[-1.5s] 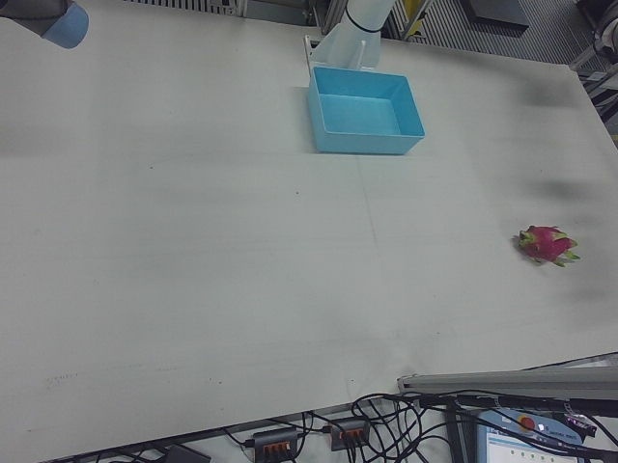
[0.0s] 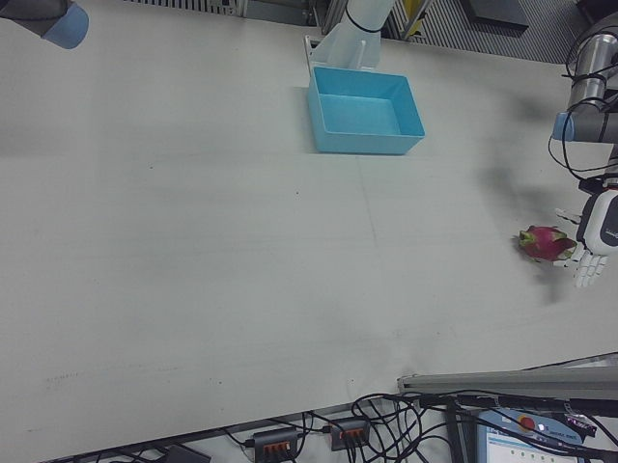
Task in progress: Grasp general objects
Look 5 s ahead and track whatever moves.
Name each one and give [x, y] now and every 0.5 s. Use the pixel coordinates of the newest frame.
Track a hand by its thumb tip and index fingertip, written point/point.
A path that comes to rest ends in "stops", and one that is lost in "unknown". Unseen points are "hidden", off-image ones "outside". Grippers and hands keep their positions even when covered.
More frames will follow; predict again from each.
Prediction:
pink dragon fruit: [547, 244] [546, 244] [545, 244] [545, 244] [546, 244] [542, 236] [535, 224] [528, 212] [509, 184] [474, 142] [430, 95]
robot hand: [556, 210]/[554, 263] [548, 212]/[546, 264] [540, 214]/[537, 264] [538, 214]/[537, 263] [541, 215]/[541, 260] [539, 210]/[538, 249] [535, 204]/[531, 235] [532, 197]/[524, 221] [516, 172]/[503, 189] [483, 132]/[466, 143] [439, 86]/[416, 93]

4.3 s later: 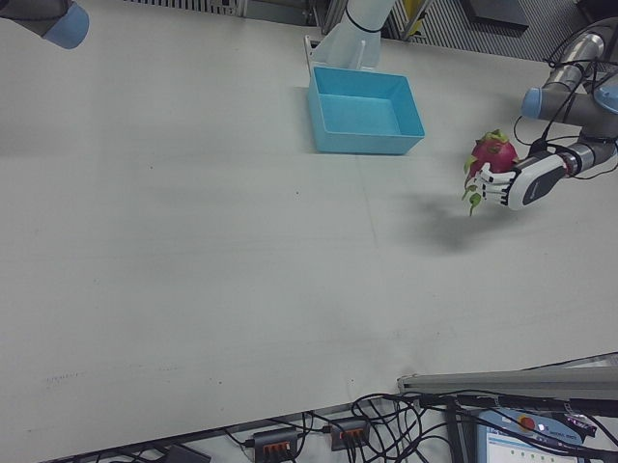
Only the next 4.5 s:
pink dragon fruit: [493, 162] [449, 115] [409, 72] [402, 58] [389, 60] [366, 82] [344, 103] stops
robot hand: [502, 151]/[487, 164] [458, 106]/[438, 114] [417, 63]/[392, 68] [411, 51]/[387, 52] [409, 46]/[383, 45] [415, 51]/[382, 52] [423, 59]/[384, 63] [477, 125]/[464, 143] [530, 185]/[540, 217] [570, 215]/[592, 259]

